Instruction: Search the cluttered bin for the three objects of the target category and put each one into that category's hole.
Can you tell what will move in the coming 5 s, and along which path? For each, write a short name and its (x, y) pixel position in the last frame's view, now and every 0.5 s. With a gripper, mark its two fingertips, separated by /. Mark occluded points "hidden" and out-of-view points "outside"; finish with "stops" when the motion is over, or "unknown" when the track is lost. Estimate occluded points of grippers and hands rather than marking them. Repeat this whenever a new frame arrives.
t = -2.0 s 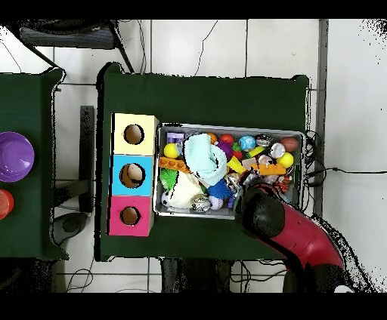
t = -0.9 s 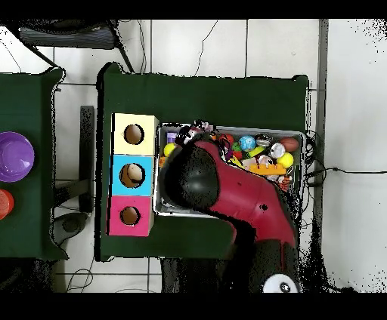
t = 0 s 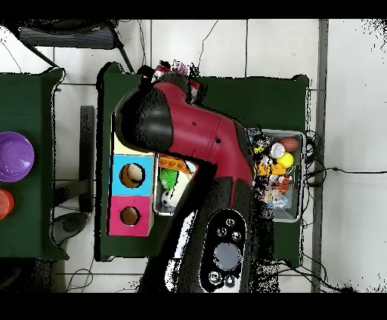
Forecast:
gripper: (182, 70)/(182, 70) (182, 63)/(183, 63) (174, 67)/(175, 67) (159, 70)/(160, 71) (155, 81)/(156, 82) (162, 98)/(162, 98) (155, 116)/(156, 117) (141, 122)/(142, 122) (140, 123)/(140, 123) (141, 125)/(141, 126) (139, 129)/(140, 130)

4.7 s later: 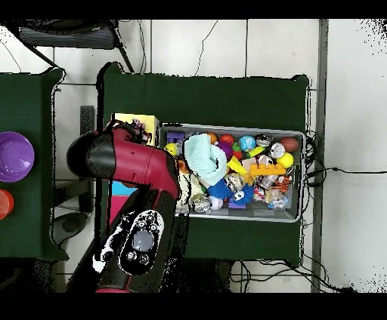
gripper: (140, 126)/(141, 127) (135, 130)/(143, 133) (133, 135)/(145, 140) (131, 138)/(143, 143) (126, 132)/(138, 138) (131, 125)/(144, 132) (182, 120)/(193, 128) (229, 125)/(240, 134) (266, 141)/(275, 151) (274, 162)/(283, 172) (261, 169)/(270, 178)

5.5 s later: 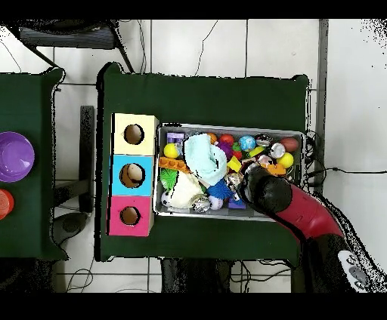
gripper: (250, 167)/(259, 175) (246, 172)/(255, 180) (247, 175)/(256, 183) (253, 175)/(262, 182) (257, 180)/(265, 188) (255, 192)/(263, 199) (253, 191)/(262, 198) (255, 190)/(263, 196) (258, 191)/(263, 195) (261, 192)/(261, 193) (264, 192)/(264, 192)

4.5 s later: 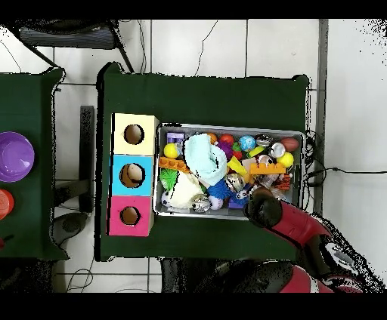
blue spiky toy with eyes: (244, 194) (248, 192) (256, 184) (259, 169) (246, 159) (225, 153) (210, 154) (205, 159) (200, 167) (190, 177) (194, 175)
crushed silver can: (234, 182) (234, 182) (236, 184) (239, 187) (239, 188) hidden hidden (239, 188) stops
gripper: (261, 192)/(261, 193) (264, 192)/(264, 192) (273, 183)/(273, 184) (275, 168)/(276, 168) (261, 160)/(262, 160) (237, 155)/(238, 156) (223, 153)/(223, 153) (213, 168)/(213, 168) (206, 176)/(206, 177) (201, 182)/(202, 182) (206, 184)/(207, 184)

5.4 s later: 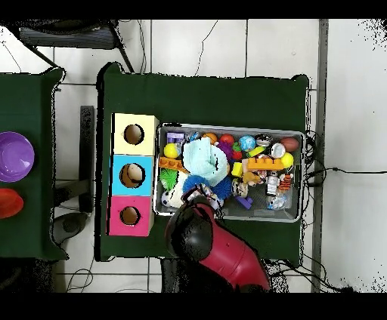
blue spiky toy with eyes: (196, 187) (192, 193) (194, 189) (197, 185) (199, 182) hidden hidden hidden (197, 184) (197, 184) hidden
red plastic cup: (7, 203) (7, 206) (4, 217) (1, 221) (1, 218) (2, 217) (3, 217) (5, 216) (11, 218) stops
gripper: (206, 195)/(206, 195) (200, 203)/(200, 203) (203, 198)/(203, 199) (211, 184)/(211, 184) (212, 173)/(212, 173) (213, 157)/(222, 165) (216, 146)/(225, 154) (218, 140)/(227, 148) (217, 144)/(226, 152) (214, 150)/(223, 158) (210, 157)/(214, 161)

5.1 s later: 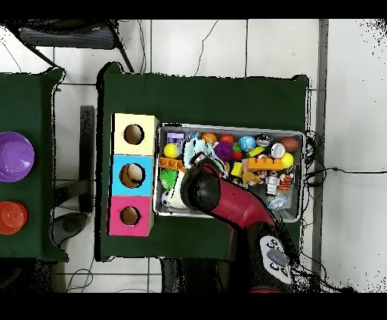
red plastic cup: (11, 218) (11, 218) (11, 218) (4, 225) (7, 223) (11, 220) (4, 214) (0, 206) hidden hidden hidden
gripper: (210, 159)/(212, 160) (213, 159)/(213, 159) (210, 154)/(220, 162) (212, 152)/(221, 161) (211, 159)/(220, 167) (207, 163)/(216, 172) (201, 157)/(210, 165) (201, 159)/(201, 159) (202, 156)/(202, 156) (201, 158)/(201, 158) (187, 149)/(187, 149)

